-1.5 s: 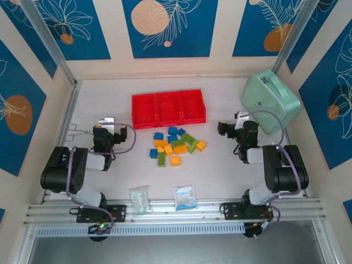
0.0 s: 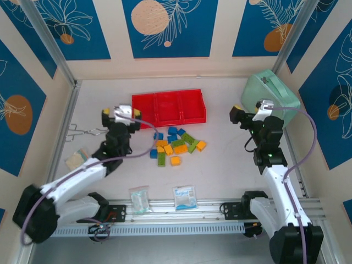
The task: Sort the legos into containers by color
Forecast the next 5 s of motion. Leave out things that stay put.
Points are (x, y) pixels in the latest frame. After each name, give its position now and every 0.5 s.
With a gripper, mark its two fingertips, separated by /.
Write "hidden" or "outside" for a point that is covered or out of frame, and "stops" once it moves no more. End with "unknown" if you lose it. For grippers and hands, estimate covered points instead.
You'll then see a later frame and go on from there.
small yellow brick: (201, 146) (201, 146) (201, 146) (201, 146) hidden hidden hidden hidden (197, 124) (191, 106) (188, 97)
robot's left gripper: (110, 110)/(133, 111) (100, 138)/(123, 140) (94, 148)/(117, 148) (95, 148)/(117, 149) (96, 148)/(119, 150) (99, 148)/(121, 151) (107, 149)/(128, 153) (108, 149)/(129, 153) stops
robot's right gripper: (236, 106)/(255, 108) (201, 144)/(216, 130) (199, 156)/(211, 143) (198, 155)/(209, 143) (199, 153)/(210, 141) (198, 148)/(207, 138) (199, 150)/(206, 141) (200, 151)/(204, 145) (197, 141)/(202, 135) (190, 102)/(196, 99) (186, 98)/(192, 96)

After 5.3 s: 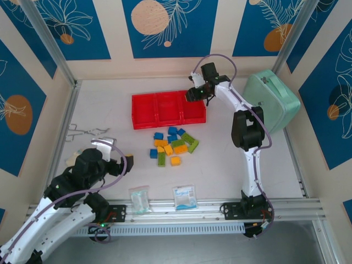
small yellow brick: (189, 97) (191, 108) stops
long green brick: (193, 146) (193, 146) (193, 146) (193, 146) (193, 146) (194, 147) (195, 148) (193, 143) (183, 127) (168, 101) (166, 109)
robot's right gripper: (188, 99)/(194, 97) (185, 106)/(194, 102) (192, 103)/(208, 102) (193, 138)/(207, 142) (192, 142)/(202, 146) (194, 144)/(201, 146) (196, 145)/(202, 147) (196, 143)/(199, 144) (181, 118)/(184, 118) (166, 97)/(168, 97) (161, 103)/(169, 102)

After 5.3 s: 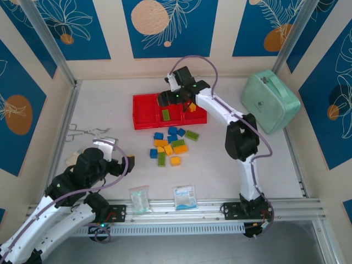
long green brick: (191, 135) (191, 135) (191, 135) (191, 135) (191, 136) (191, 138) (186, 123) (175, 108) (170, 113) stops
robot's right gripper: (162, 102)/(174, 99) (184, 129)/(196, 117) (192, 142)/(202, 130) (191, 141)/(199, 130) (190, 141)/(195, 134) (192, 142)/(194, 139) (184, 115)/(188, 112) (172, 109)/(177, 108) (165, 115)/(176, 112) (170, 113)/(186, 112) (181, 136)/(189, 135)

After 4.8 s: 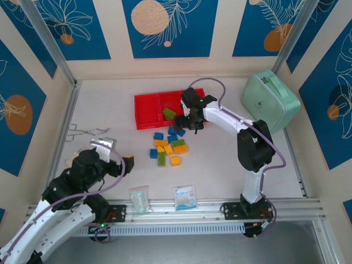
long green brick: (178, 144) (178, 144) (181, 143) (188, 142) (194, 141) (194, 141) (196, 142) (190, 134) (173, 100) (171, 104) (171, 106)
robot's right gripper: (178, 130)/(192, 128) (181, 139)/(186, 138) (184, 140)/(189, 139) (199, 141)/(211, 140) (187, 139)/(206, 140) (188, 142)/(206, 142) (191, 141)/(205, 141) (184, 131)/(195, 131) (167, 97)/(178, 98) (166, 102)/(176, 103) (164, 93)/(174, 95)

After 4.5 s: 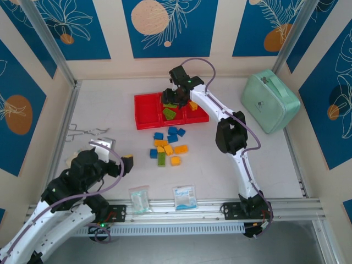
long yellow brick: (180, 149) (180, 149) (180, 149) (180, 149) (180, 149) (181, 149) (182, 144) (184, 135) (186, 125) (193, 101) (195, 100)
robot's right gripper: (166, 102)/(176, 103) (164, 93)/(174, 95) (161, 95)/(175, 98) (171, 108)/(186, 106) (184, 147)/(190, 132) (182, 155)/(183, 140) (180, 153)/(180, 141) (181, 152)/(182, 147) (182, 137)/(184, 132) (192, 97)/(196, 95) (192, 101)/(196, 101)

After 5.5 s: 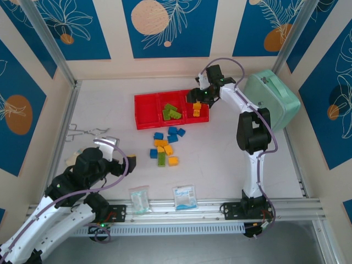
small yellow brick: (173, 161) (173, 161) (173, 161) (173, 161) hidden hidden hidden (187, 117) (194, 102) (192, 106) (191, 109)
robot's right gripper: (188, 101)/(198, 102) (189, 103)/(204, 104) (180, 169)/(185, 153) (175, 171)/(177, 155) (172, 169)/(173, 155) (173, 167)/(173, 159) (175, 159)/(176, 154) (191, 103)/(195, 101) (191, 103)/(195, 103) (189, 102)/(195, 102) (186, 101)/(202, 103)

